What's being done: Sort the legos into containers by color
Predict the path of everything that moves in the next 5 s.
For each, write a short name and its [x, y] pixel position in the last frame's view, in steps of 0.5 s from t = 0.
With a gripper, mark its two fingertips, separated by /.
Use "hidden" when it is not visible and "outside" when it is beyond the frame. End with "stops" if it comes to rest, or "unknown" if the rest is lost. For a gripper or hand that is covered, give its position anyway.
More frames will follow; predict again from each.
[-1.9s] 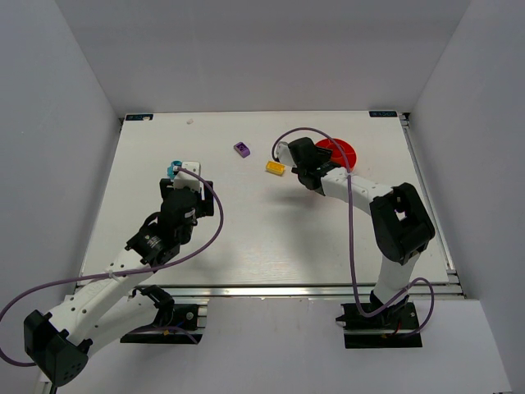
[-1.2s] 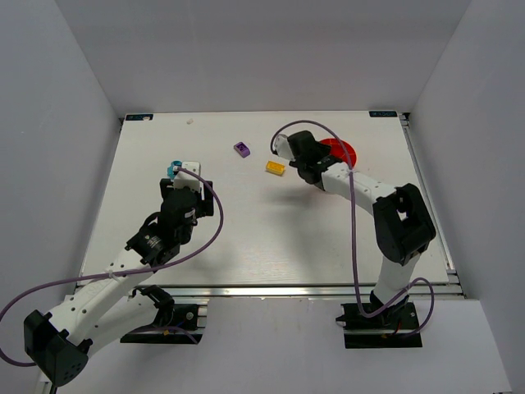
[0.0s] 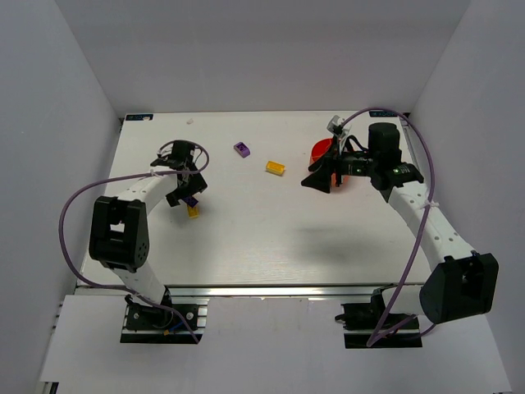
small purple lego brick: [190, 200] hidden hidden [269, 149] [292, 138] [317, 130] [319, 132] [323, 135] [324, 135] [324, 136] hidden
robot's left gripper: [179, 203]/[199, 192] [185, 205]/[198, 196] [187, 201]/[196, 195] [247, 164]/[253, 164] [297, 129]/[300, 134] [317, 131]/[319, 138] [320, 131]/[323, 138] [324, 137]/[326, 144] stops
robot's right gripper: [301, 181]/[308, 169] [307, 179]/[313, 168] [309, 179]/[315, 168] [322, 167]/[330, 160] [353, 154]/[355, 152] stops

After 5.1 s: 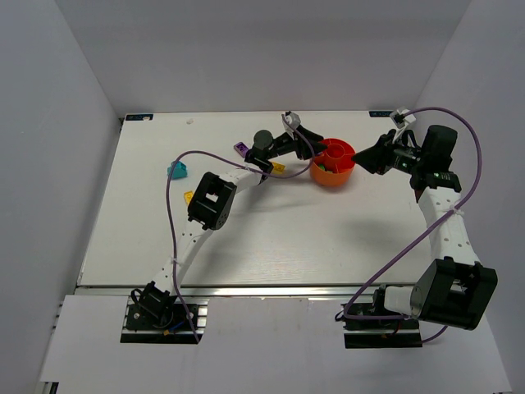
purple lego brick: [242, 149] [242, 149] [242, 149] [242, 149] [242, 149] [265, 150] [301, 132] [316, 133] [324, 133] [322, 135] [322, 140]
robot's left gripper: [323, 139]/[327, 147] [323, 140]/[323, 141] [260, 110]/[277, 107] [231, 146]/[252, 139] [233, 153]/[250, 147] [253, 155]/[262, 154] [300, 134]/[303, 138] [314, 137]/[317, 142] [322, 137]/[324, 142] [320, 140]/[323, 145] [319, 144]/[322, 148]
robot's right gripper: [352, 156]/[355, 154] [351, 157]/[356, 154] [346, 166]/[356, 161] stops

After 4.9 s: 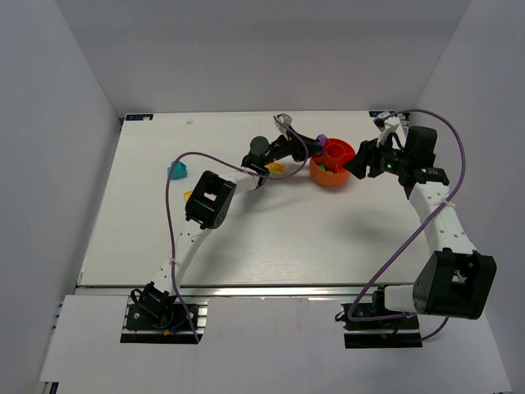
purple lego brick: [322, 140] hidden [319, 152] hidden hidden hidden hidden hidden [319, 152] stops
short yellow lego brick: [276, 168] [276, 168] [276, 168] [276, 168] [276, 168] [276, 168] [276, 168] [277, 172] [324, 178] [348, 161] [350, 157]
robot's left gripper: [319, 143]/[322, 148] [318, 143]/[324, 150] [319, 140]/[320, 141] [264, 112]/[270, 113] [176, 194]/[203, 190] [172, 197]/[200, 194] [172, 199]/[200, 196] [173, 205]/[200, 201] [174, 212]/[201, 208] stops
robot's right gripper: [344, 164]/[355, 159] [344, 164]/[356, 159] [341, 166]/[352, 159] [301, 184]/[306, 173] [267, 159]/[281, 143] [267, 171]/[278, 156] [270, 174]/[276, 165] [274, 180]/[278, 175] [324, 171]/[329, 164] [344, 158]/[350, 153] [344, 163]/[349, 160]

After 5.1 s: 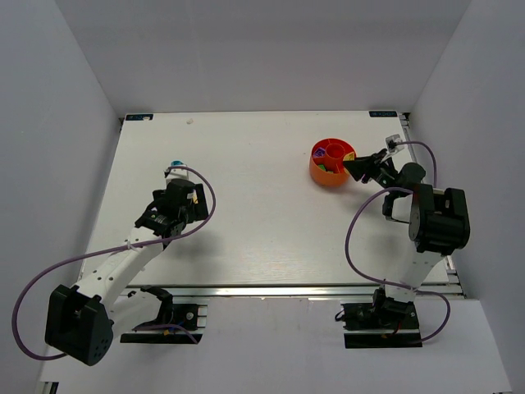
long yellow lego plate: [193, 204] [193, 204] [193, 204] [193, 204] hidden hidden [198, 203] [233, 192] [293, 180] [338, 164] [362, 150]
robot's left gripper: [174, 212]/[201, 208] [174, 212]/[201, 208] [174, 214]/[201, 210] [174, 214]/[201, 211] [177, 214]/[200, 211] [181, 216]/[202, 211] [188, 205]/[201, 200] [205, 201]/[214, 198] [295, 176]/[298, 183] [345, 153]/[347, 161] [364, 147]/[368, 155]
robot's right gripper: [344, 161]/[350, 158] [345, 156]/[350, 154] [344, 155]/[349, 153] [342, 155]/[349, 152] [342, 155]/[350, 151] [362, 134]/[386, 120] [355, 160]/[376, 145] [362, 163]/[375, 154] [370, 162]/[375, 160] [378, 158]/[385, 157] [389, 157]/[396, 157]

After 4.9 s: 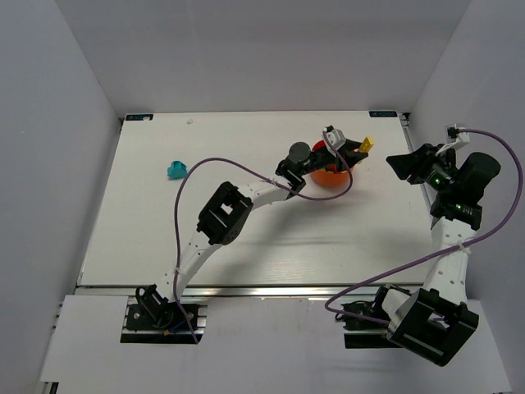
long yellow lego plate: [363, 150] [360, 149] [358, 148] [353, 148] [352, 151] [349, 158] stops
robot's left gripper: [363, 145]/[367, 153] [361, 145]/[366, 153] [358, 144]/[363, 151] [353, 144]/[358, 151] [351, 145]/[358, 154] [349, 148]/[356, 156] [334, 138]/[334, 138] [194, 150]/[215, 142] [168, 178]/[187, 163] [173, 180]/[185, 161] [180, 177]/[185, 162]
robot's right gripper: [388, 156]/[396, 156] [390, 159]/[397, 160] [392, 160]/[399, 160] [392, 161]/[399, 161] [393, 161]/[399, 161] [394, 160]/[400, 161] [383, 170]/[392, 167] [358, 178]/[367, 170] [354, 179]/[365, 171] stops

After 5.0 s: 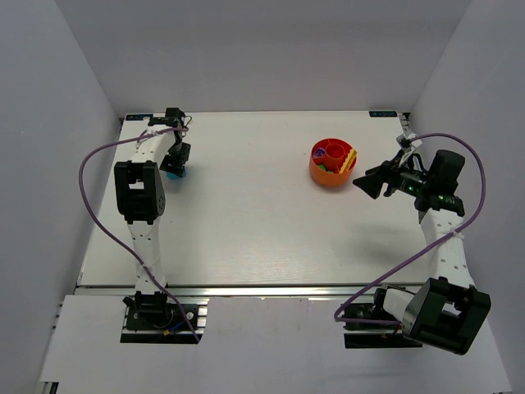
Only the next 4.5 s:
teal lego piece: [176, 171] [176, 171] [186, 170] [220, 168] [251, 181] [268, 208] [271, 206] [274, 204] stops
robot's left gripper: [180, 177]/[185, 162] [174, 179]/[177, 164] [177, 174]/[179, 166] [218, 164]/[222, 157] [256, 189]/[256, 193] [271, 204]/[270, 210] [275, 202]/[274, 210] [277, 203]/[275, 210] [281, 196]/[279, 204] [281, 197]/[280, 204]
robot's right gripper: [354, 179]/[365, 171] [356, 179]/[368, 171] [358, 179]/[370, 171] [338, 193]/[346, 177] [306, 197]/[306, 190] [283, 199]/[284, 189] [278, 201]/[281, 192] [279, 205]/[279, 192] stops

